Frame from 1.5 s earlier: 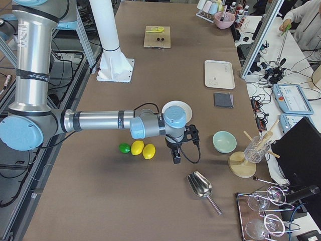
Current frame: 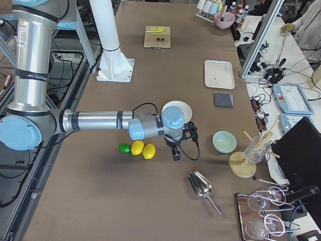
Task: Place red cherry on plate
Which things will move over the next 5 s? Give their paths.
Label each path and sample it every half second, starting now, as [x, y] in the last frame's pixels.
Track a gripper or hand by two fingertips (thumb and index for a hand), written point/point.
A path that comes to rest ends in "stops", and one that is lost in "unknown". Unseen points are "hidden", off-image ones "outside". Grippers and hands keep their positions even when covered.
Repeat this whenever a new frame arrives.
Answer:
round white plate: [177, 112] [177, 112] [177, 112] [177, 112] [177, 112] [177, 112] [176, 109] [175, 99] [171, 89] [166, 79] [160, 69]
right gripper: [177, 161]/[177, 158] [181, 154]/[180, 151] [184, 147]/[184, 145] [186, 141]/[185, 139] [184, 137]/[183, 134] [182, 132]/[181, 130] [181, 125]/[180, 123] [179, 112]/[179, 110] [175, 100]/[175, 98] [168, 90]/[168, 88] [160, 79]/[160, 77]

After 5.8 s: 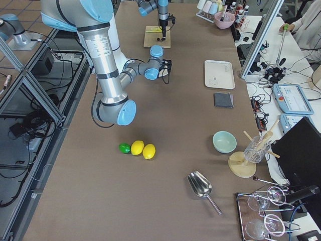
dark red cherry: [159, 39] [159, 39] [159, 40] [159, 44] [159, 50] [157, 60] [158, 64] [159, 68] stops
dark red cherry: [162, 39] [162, 39] [163, 40] [163, 44] [162, 49] [161, 59] [162, 63] [163, 68] stops
right gripper: [159, 79]/[159, 77] [158, 80]/[158, 78] [159, 83]/[159, 80] [167, 89]/[167, 87] [175, 97]/[175, 95] [177, 109]/[176, 107] [177, 114]/[177, 112] [178, 119]/[177, 117] [179, 131]/[178, 128] [179, 142]/[179, 140] [179, 153]/[178, 151]
left gripper: [164, 41]/[164, 39] [163, 40]/[163, 39] [163, 41]/[163, 39] [163, 44]/[163, 43] [162, 50]/[162, 48] [161, 59]/[161, 57] [163, 60]/[163, 59] [164, 62]/[164, 60] [172, 40]/[172, 38] [178, 25]/[178, 23] outside
human hand: [284, 28]/[280, 30] [284, 28]/[280, 30] [286, 27]/[281, 28] [296, 13]/[293, 12] [306, 2]/[305, 0] [308, 3]/[309, 1] [296, 12]/[296, 11] [285, 22]/[282, 21] [284, 27]/[281, 27] [283, 30]/[279, 32] [282, 30]/[278, 32]

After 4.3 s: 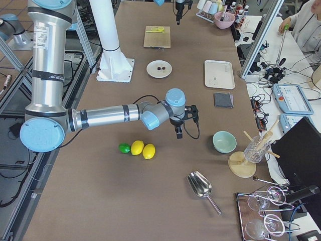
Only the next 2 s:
green-handled reacher tool: [282, 46] [281, 45] [280, 43] [278, 42] [276, 40]
right gripper: [180, 139]/[179, 136] [179, 150]/[179, 147] [179, 160]/[178, 157] [178, 162]/[177, 159] [178, 164]/[177, 161]

